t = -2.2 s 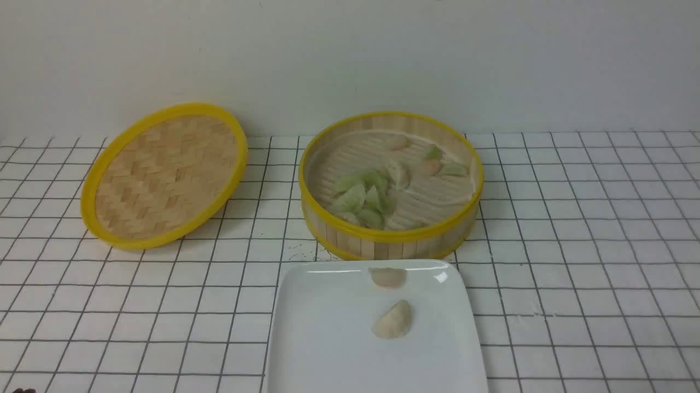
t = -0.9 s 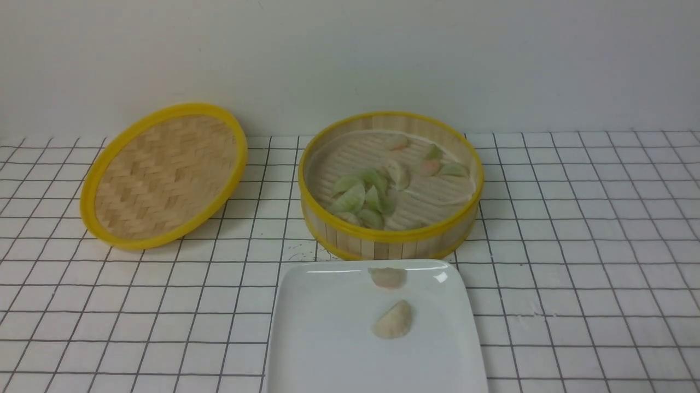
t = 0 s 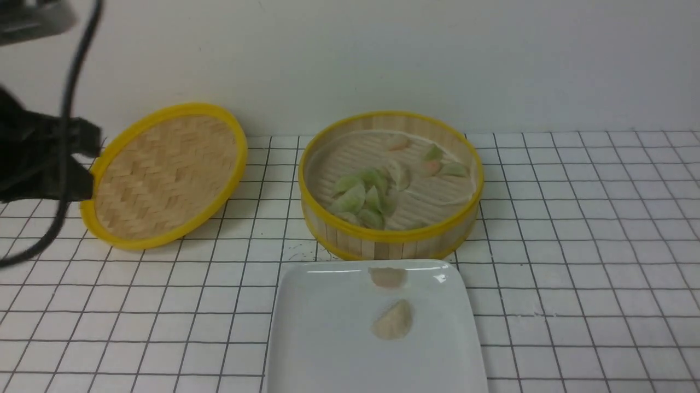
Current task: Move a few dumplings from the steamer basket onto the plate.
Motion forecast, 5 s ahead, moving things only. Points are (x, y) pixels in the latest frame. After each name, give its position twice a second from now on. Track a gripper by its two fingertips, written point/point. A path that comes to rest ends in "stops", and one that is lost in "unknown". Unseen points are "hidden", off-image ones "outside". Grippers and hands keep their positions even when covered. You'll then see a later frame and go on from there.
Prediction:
white dumpling: (347, 218) (347, 218) (347, 218) (347, 217) (347, 216) (299, 391) (305, 390) stops
robot's left gripper: (84, 189)/(84, 189) (290, 152)/(290, 152) (344, 196)/(349, 198) (333, 212)/(363, 228) (337, 182)/(358, 194) (315, 290)/(319, 293) (325, 244)/(348, 260) (349, 166)/(350, 166) (354, 211)/(384, 223) (357, 212)/(378, 221) (334, 167)/(361, 177)

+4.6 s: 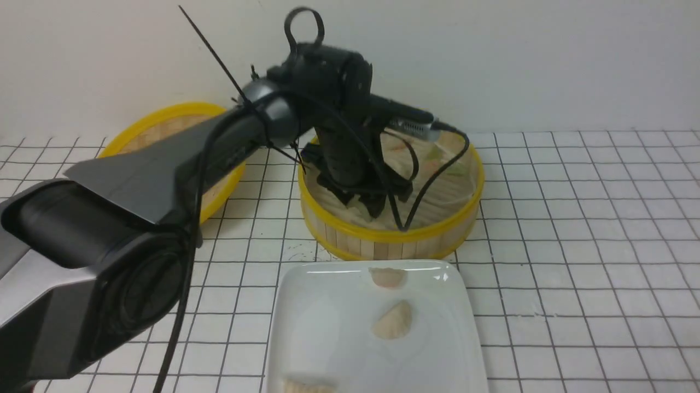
green dumpling: hidden (303, 300) (322, 315) (346, 331) stops
green dumpling: hidden (375, 204) (375, 204) (375, 204) (374, 204) (372, 204) hidden (330, 296) (334, 301) (338, 306) (338, 306)
robot's left gripper: (354, 201)/(376, 210) (317, 216)/(345, 227) (315, 303)/(346, 318) (344, 164)/(376, 175) (352, 191)/(375, 202) (367, 199)/(389, 210) (351, 170)/(369, 180) (333, 272)/(354, 284) (333, 280)/(361, 299) (331, 205)/(332, 206) (260, 183)/(260, 183)

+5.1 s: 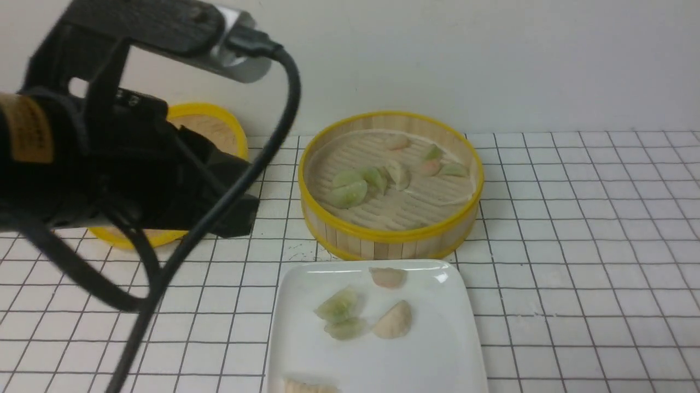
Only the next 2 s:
robot's left gripper: (241, 176)/(241, 176) (59, 172)/(59, 172) (34, 389)/(34, 389) outside outside

